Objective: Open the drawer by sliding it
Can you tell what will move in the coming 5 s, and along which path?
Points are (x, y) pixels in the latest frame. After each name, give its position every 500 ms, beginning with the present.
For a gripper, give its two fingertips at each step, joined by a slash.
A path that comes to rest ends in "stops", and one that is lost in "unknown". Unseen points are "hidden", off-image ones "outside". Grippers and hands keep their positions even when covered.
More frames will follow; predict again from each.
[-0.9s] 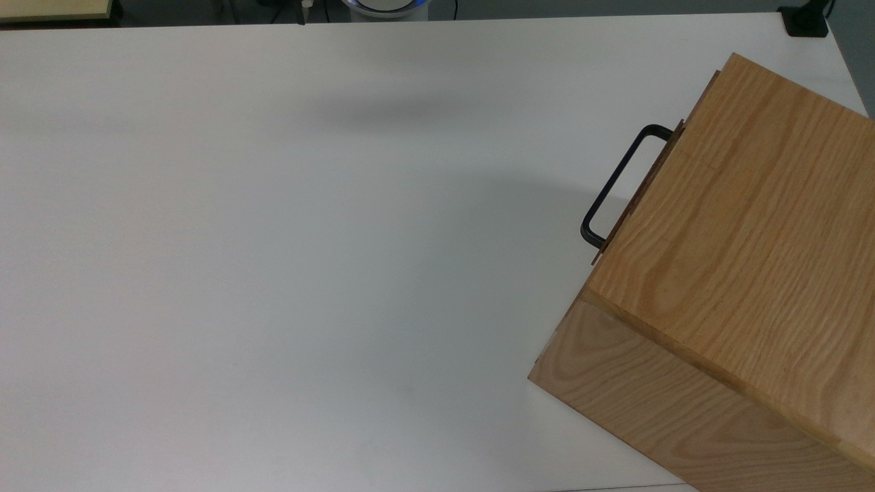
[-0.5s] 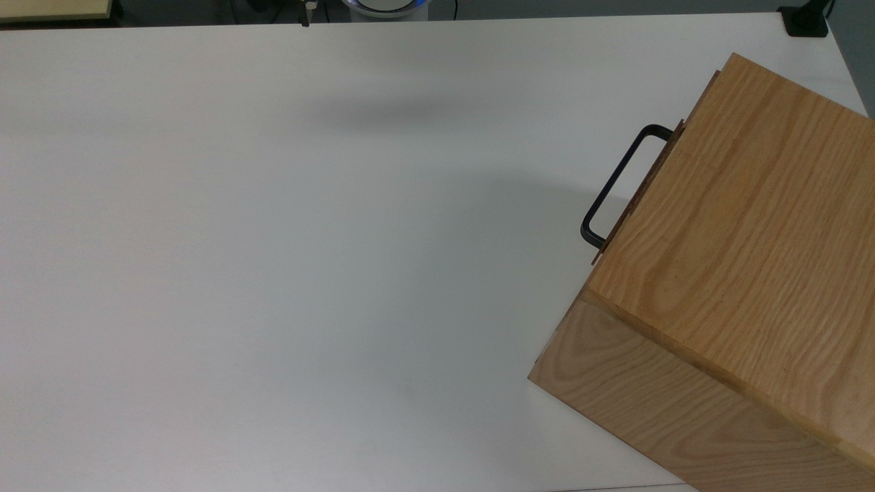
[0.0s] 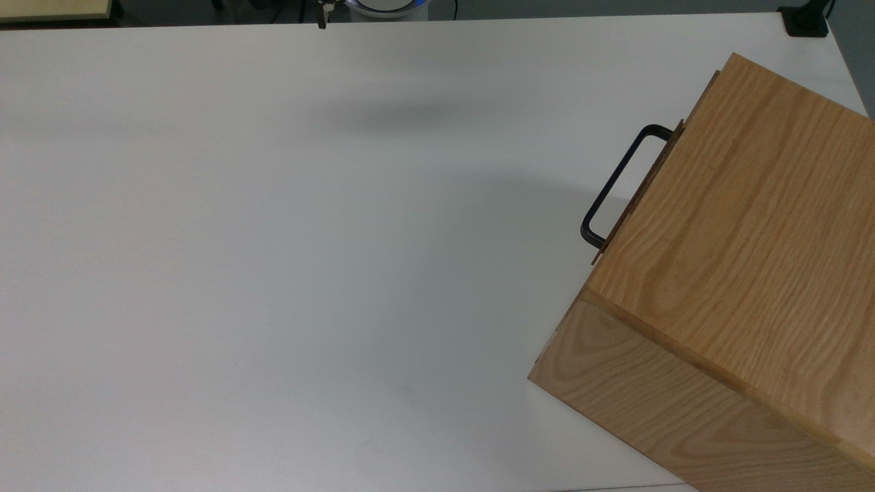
black two-finger gripper: (219, 10)/(321, 29) (220, 10)/(324, 30) (220, 11)/(329, 31) (220, 11)/(330, 31) (221, 11)/(331, 31) (294, 40)/(373, 43) (411, 97)/(477, 101) (526, 135)/(581, 138) (571, 172)/(606, 173) (581, 179)/(614, 183) (583, 181)/(621, 186)

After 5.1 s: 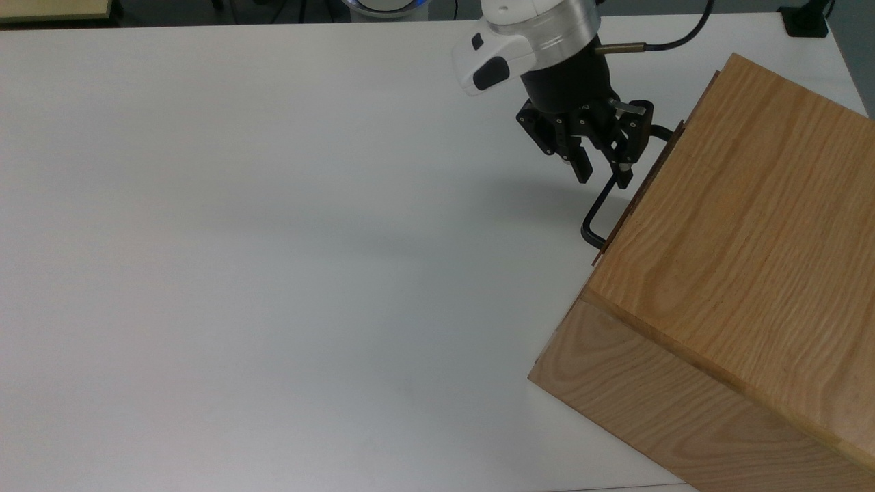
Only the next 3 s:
wooden drawer with black handle: (738, 271) (738, 271) (731, 266) (664, 228) (563, 180) (510, 151) (492, 145)
wooden cabinet: (763, 290) (763, 290) (763, 290) (763, 290) (757, 291) (740, 279) (725, 268)
black two-finger gripper: (584, 182)/(622, 187) (599, 190)/(629, 194) (599, 187)/(615, 191) (537, 151)/(548, 156) (436, 105)/(447, 110) (396, 85)/(407, 89) outside

